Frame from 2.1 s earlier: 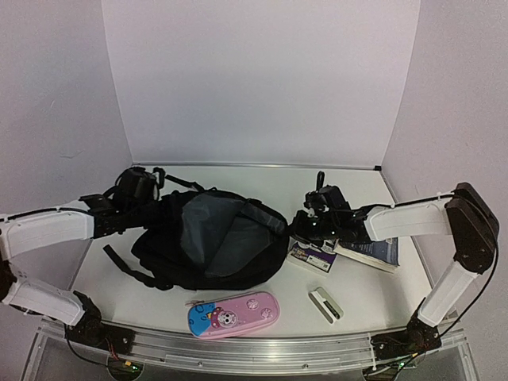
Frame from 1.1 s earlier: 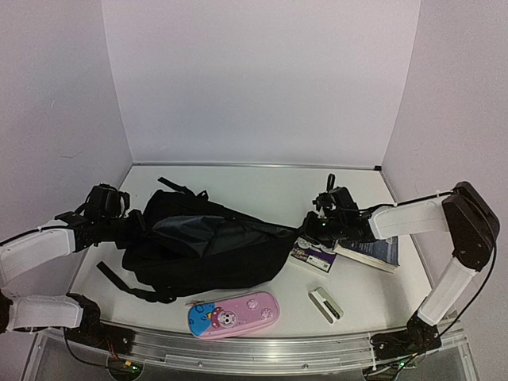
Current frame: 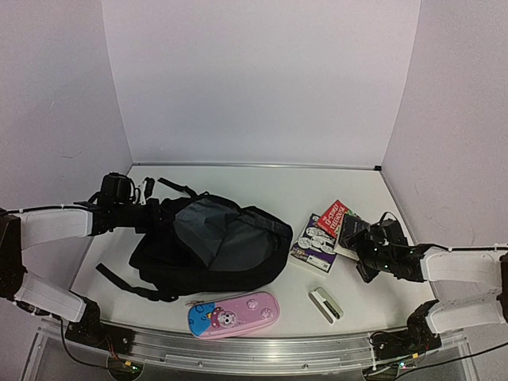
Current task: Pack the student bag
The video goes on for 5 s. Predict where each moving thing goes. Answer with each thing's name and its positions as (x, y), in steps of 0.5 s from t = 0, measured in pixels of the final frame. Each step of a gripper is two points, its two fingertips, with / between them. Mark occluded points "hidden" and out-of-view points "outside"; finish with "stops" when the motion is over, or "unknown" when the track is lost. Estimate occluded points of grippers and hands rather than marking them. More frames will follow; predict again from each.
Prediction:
black backpack with grey lining: (209, 245) (209, 245) (209, 245) (209, 245) (209, 245) (208, 246) (206, 247) (206, 247) (206, 249) (203, 250) (192, 253)
dark blue paperback book: (367, 244) (367, 242) (365, 231) (358, 216) (298, 175) (260, 215) (249, 257) (249, 258) (250, 258) (248, 258) (236, 257)
robot's left gripper: (173, 217)/(173, 217) (174, 215)/(174, 215) (171, 217)/(174, 216) (157, 201)/(175, 192) (180, 177)/(194, 169) (176, 199)/(195, 190) (196, 200)/(208, 183) (180, 219)/(200, 207) (171, 229)/(192, 220) (169, 233)/(186, 226) (174, 239)/(180, 237)
robot's right gripper: (338, 245)/(350, 270) (337, 246)/(342, 269) (340, 246)/(340, 248) (345, 220)/(346, 221) (298, 197)/(299, 197) (271, 237)/(271, 237) (258, 218)/(258, 218) (253, 252)/(264, 253) (251, 254)/(265, 255) (257, 251)/(273, 253) (252, 255)/(267, 257)

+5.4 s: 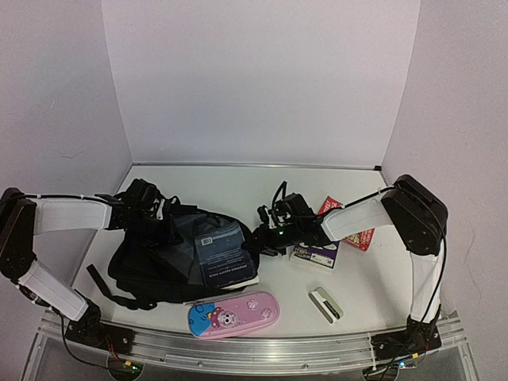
dark blue paperback book: (225, 257) (223, 258) (222, 258) (221, 257) (219, 238) (218, 220) (215, 213) (211, 210) (214, 212) (227, 219) (239, 227)
robot's left gripper: (180, 242)/(182, 241) (191, 250)/(194, 248) (196, 247)/(198, 246) (189, 235)/(202, 229) (183, 216)/(198, 205) (196, 208)/(204, 198) (200, 195)/(200, 194) (197, 191)/(197, 190) (197, 193)/(197, 192) (148, 226)/(167, 210) (148, 242)/(163, 232)
robot's right gripper: (241, 255)/(246, 257) (235, 256)/(242, 260) (234, 256)/(238, 258) (235, 257)/(238, 258) (238, 240)/(239, 241) (238, 223)/(239, 224) (236, 214)/(240, 222) (227, 227)/(230, 235) (227, 228)/(227, 229) (243, 234)/(245, 236) (242, 238)/(244, 239)

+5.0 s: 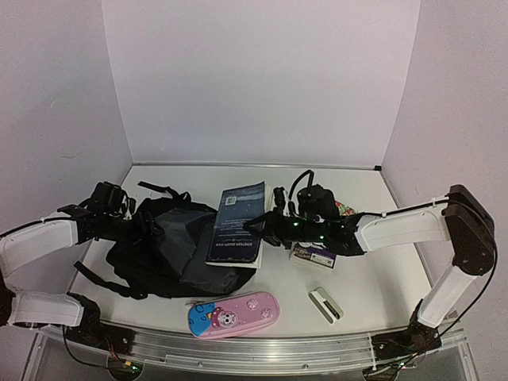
black backpack with grey lining: (181, 249) (175, 240) (175, 236) (186, 234) (197, 234) (206, 235) (208, 234) (206, 235) (209, 242) stops
dark blue paperback book: (240, 226) (232, 243) (218, 249) (211, 237) hidden hidden hidden (200, 231) stops
robot's left gripper: (146, 244)/(163, 231) (170, 203)/(170, 203) (180, 194)/(180, 194) (194, 191)/(194, 191) (200, 189)/(200, 189) (227, 192)/(227, 192) (234, 191)/(234, 191) (195, 196)/(195, 196) (167, 225)/(167, 225) (157, 240)/(168, 229) (151, 239)/(170, 224)
robot's right gripper: (243, 238)/(245, 239) (237, 254)/(239, 257) (226, 259)/(228, 262) (215, 244)/(216, 247) (230, 238)/(231, 241) (212, 229)/(213, 232) (199, 232)/(201, 234) (209, 237)/(224, 247) (252, 207)/(277, 218) (312, 227)/(341, 230) (306, 211)/(334, 214)

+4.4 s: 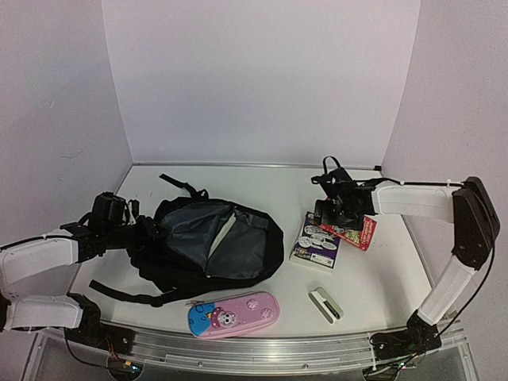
red paperback book: (345, 225) (345, 225) (345, 224) (348, 223) (352, 222) (325, 203) (290, 198) (262, 211) (254, 218) (249, 201) (246, 182)
robot's left gripper: (159, 239)/(167, 232) (152, 239)/(170, 223) (149, 241)/(169, 225) (148, 240)/(169, 225) (149, 228)/(169, 213) (161, 189)/(180, 179) (215, 189)/(229, 195) (236, 186)/(241, 197) (240, 207)/(240, 208) (232, 184)/(232, 183) (227, 167)/(227, 165)
robot's right gripper: (312, 223)/(340, 228) (306, 214)/(333, 217) (313, 210)/(332, 212) (318, 214)/(332, 214) (328, 206)/(329, 206) (316, 166)/(317, 166) (279, 164)/(280, 164) (249, 174)/(250, 175) (244, 172)/(249, 180) (267, 169)/(272, 180) (261, 190)/(262, 194)

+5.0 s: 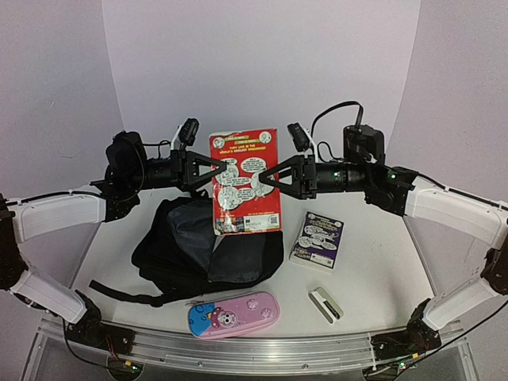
black backpack with grey lining: (207, 245) (207, 245) (207, 245) (207, 245) (204, 242) (202, 239) stops
red paperback book: (246, 182) (244, 182) (275, 191) (272, 214) (258, 242) (241, 239) (227, 228) (221, 230) (209, 228) (203, 228) (203, 229)
robot's left gripper: (227, 167)/(226, 166) (226, 173)/(227, 165) (157, 198)/(181, 187) (160, 229)/(180, 221) (187, 203)/(187, 203) (199, 189)/(199, 189) (200, 185)/(200, 185) (201, 185)/(201, 185) (206, 181)/(206, 181) (202, 180)/(202, 180) (167, 207)/(167, 207)
robot's right gripper: (262, 190)/(263, 194) (254, 191)/(255, 192) (280, 198)/(281, 200) (277, 221)/(279, 223) (263, 253)/(265, 255) (247, 244)/(249, 246) (232, 233)/(234, 235) (225, 241)/(227, 243) (208, 232)/(209, 234) (200, 228)/(213, 237) (239, 213)/(268, 222)

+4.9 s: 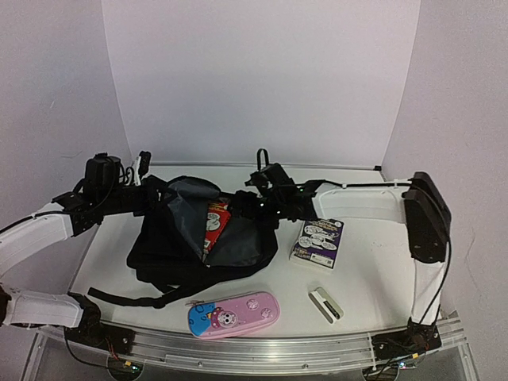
purple paperback book: (317, 241) (317, 241) (319, 240) (321, 239) (320, 238) (311, 239) (306, 238) (301, 239) (301, 239) (303, 238) (307, 206)
robot's left gripper: (176, 194)/(176, 194) (150, 239)/(162, 231) (141, 227)/(164, 212) (139, 221)/(162, 206) (144, 209)/(166, 194) (212, 204)/(230, 190) (267, 210)/(282, 196) (285, 224)/(298, 210) (294, 231)/(303, 219) (299, 230)/(299, 230) (301, 210)/(302, 209)
robot's right gripper: (224, 217)/(250, 226) (283, 230)/(313, 234) (288, 256)/(317, 254) (297, 252)/(302, 252) (309, 249)/(309, 249) (299, 236)/(299, 236) (294, 238)/(294, 238) (293, 237)/(293, 237) (286, 235)/(295, 238) (293, 227)/(312, 235) (324, 191)/(344, 207)

